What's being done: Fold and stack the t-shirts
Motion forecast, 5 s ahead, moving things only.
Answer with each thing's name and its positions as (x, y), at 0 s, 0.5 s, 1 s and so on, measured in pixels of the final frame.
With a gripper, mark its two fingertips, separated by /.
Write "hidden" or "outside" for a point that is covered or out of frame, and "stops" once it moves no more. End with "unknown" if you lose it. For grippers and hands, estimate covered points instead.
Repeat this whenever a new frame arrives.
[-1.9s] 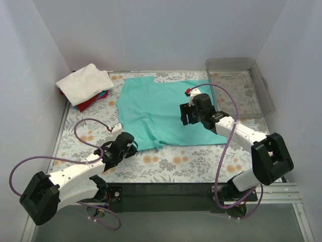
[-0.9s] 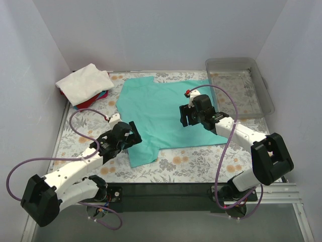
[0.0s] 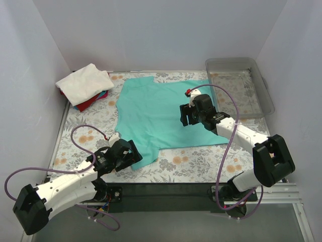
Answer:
robot's left gripper: (127, 164)/(141, 157) (131, 166)/(140, 161) (138, 162)/(139, 161) (141, 140)/(143, 140) (134, 125)/(135, 124) (129, 127)/(131, 126) (125, 129)/(126, 128) (127, 129)/(128, 129) stops
robot's right gripper: (181, 119)/(191, 115) (181, 119)/(191, 115) (182, 119)/(192, 116) (185, 121)/(195, 117) (184, 135)/(194, 131) (174, 142)/(184, 137) (167, 146)/(177, 140) (196, 150)/(209, 149) (203, 151)/(216, 152) (207, 152)/(210, 153) (209, 151)/(211, 151)

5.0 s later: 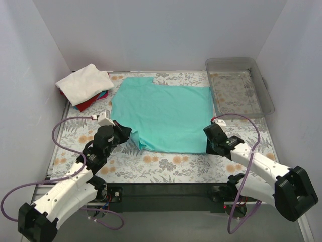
teal t-shirt: (161, 116) (162, 112) (162, 110) (161, 108) (161, 106) (161, 106) (161, 106) (161, 107) (161, 113) (161, 118) (160, 122)
robot's left gripper: (129, 128)/(131, 128) (127, 120)/(129, 119) (126, 109)/(127, 108) (125, 102)/(126, 101) (123, 100)/(125, 99) (124, 98)/(125, 98) (116, 95)/(128, 87) (134, 108)/(146, 103) (135, 122)/(147, 115) (130, 131)/(143, 124) (127, 134)/(140, 126)
robot's right gripper: (209, 149)/(211, 150) (207, 128)/(209, 128) (205, 116)/(207, 115) (206, 112)/(208, 112) (209, 111)/(211, 111) (208, 109)/(210, 109) (198, 106)/(212, 105) (187, 113)/(201, 110) (187, 126)/(200, 124) (189, 136)/(202, 134) (186, 148)/(199, 145)

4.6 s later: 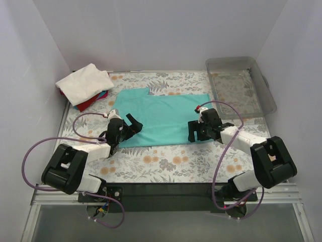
teal t-shirt: (161, 119) (160, 122) (159, 125) (158, 128) (158, 128) (158, 128) (158, 128) (159, 130) stops
robot's left gripper: (129, 132)/(141, 125) (126, 136)/(139, 128) (123, 92)/(139, 84) (126, 91)/(142, 88) (127, 94)/(141, 92) (128, 96)/(141, 95) (133, 95)/(135, 95) (129, 104)/(131, 104) (129, 100)/(130, 100) (131, 99)/(147, 98) (144, 101)/(155, 100)
robot's right gripper: (189, 139)/(201, 137) (186, 152)/(199, 149) (182, 138)/(195, 134) (181, 140)/(193, 136) (181, 140)/(193, 136) (181, 140)/(194, 137) (181, 140)/(193, 137) (171, 122)/(183, 118) (159, 110)/(170, 105) (161, 111)/(172, 106) (175, 114)/(188, 109)

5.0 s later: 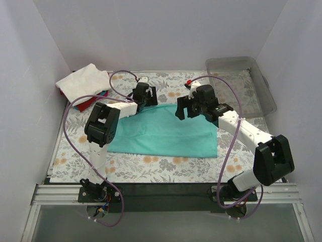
robot's left gripper: (144, 101)/(155, 100) (145, 102)/(151, 102) (143, 103)/(145, 103) (139, 93)/(140, 93) (137, 93)/(139, 93) (137, 93)/(139, 93) (137, 93)/(139, 93) (137, 94)/(139, 94) (137, 94)/(139, 94) (137, 94)/(139, 94) (136, 97)/(137, 97)
robot's right gripper: (176, 114)/(188, 109) (179, 115)/(192, 111) (188, 114)/(202, 111) (188, 105)/(202, 103) (193, 101)/(207, 100) (192, 100)/(204, 99) (187, 102)/(200, 99) (189, 101)/(202, 99) (191, 103)/(203, 101) (197, 102)/(201, 102) (199, 104)/(201, 104)

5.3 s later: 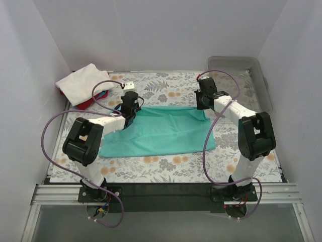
teal t-shirt: (158, 132) (158, 135) (159, 138) stops
robot's left gripper: (133, 103)/(135, 102) (131, 110)/(133, 110) (133, 122)/(135, 121) (133, 131)/(139, 129) (134, 131)/(149, 129) (130, 115)/(146, 111) (129, 113)/(141, 110) (131, 118)/(133, 118) (122, 125)/(125, 124) (114, 130)/(124, 125) (118, 128)/(130, 123)
robot's right gripper: (199, 107)/(201, 106) (200, 117)/(202, 117) (203, 121)/(205, 121) (204, 126)/(209, 126) (202, 132)/(216, 130) (194, 135)/(207, 133) (190, 136)/(202, 133) (189, 135)/(201, 132) (187, 136)/(199, 133) (184, 136)/(196, 132) (182, 134)/(193, 131)

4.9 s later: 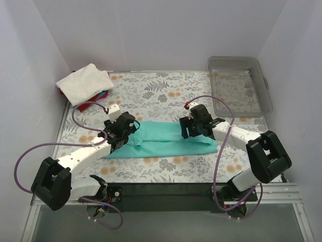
teal t-shirt: (159, 139) (159, 139) (159, 139) (159, 139) (159, 139) (159, 139) (159, 139) (162, 136) (168, 131) (169, 132) (169, 133)
robot's left gripper: (118, 129)/(129, 124) (124, 123)/(136, 119) (123, 126)/(129, 124) (120, 132)/(122, 131) (117, 139)/(119, 138) (107, 152)/(122, 140) (116, 144)/(132, 135) (120, 136)/(136, 128) (129, 120)/(144, 114) (141, 106)/(156, 101) (155, 100)/(169, 98)
robot's right gripper: (182, 134)/(193, 131) (182, 135)/(193, 131) (182, 134)/(193, 131) (182, 134)/(193, 131) (181, 135)/(192, 131) (179, 137)/(190, 132) (171, 137)/(181, 131) (176, 135)/(188, 131) (177, 139)/(188, 135) (170, 149)/(181, 144) (164, 154)/(174, 147)

